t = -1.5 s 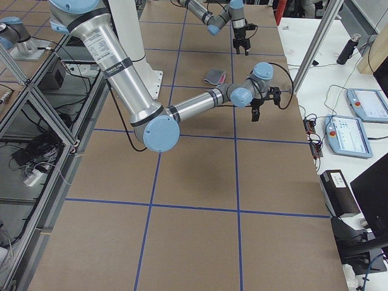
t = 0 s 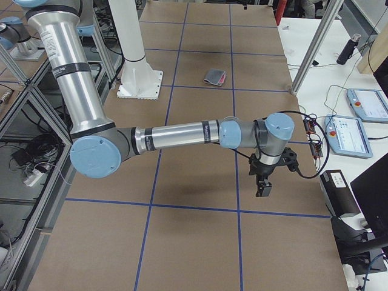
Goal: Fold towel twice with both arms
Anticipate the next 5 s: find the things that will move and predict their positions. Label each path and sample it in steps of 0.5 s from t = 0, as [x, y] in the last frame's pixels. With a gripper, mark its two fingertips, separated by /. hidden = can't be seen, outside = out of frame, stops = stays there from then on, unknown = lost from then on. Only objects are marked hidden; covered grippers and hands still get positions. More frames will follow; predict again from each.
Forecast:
robot's left gripper: outside/[243, 7] [233, 1]/[230, 8] outside/[224, 3] outside outside stops
robot's right gripper: [248, 177]/[255, 197] [229, 192]/[233, 214] [223, 187]/[225, 209] [223, 183]/[224, 206] [222, 184]/[223, 207] [221, 185]/[221, 208] [220, 186]/[221, 209] [220, 186]/[221, 208] [220, 183]/[220, 205] [220, 180]/[220, 202] [220, 180]/[220, 202]

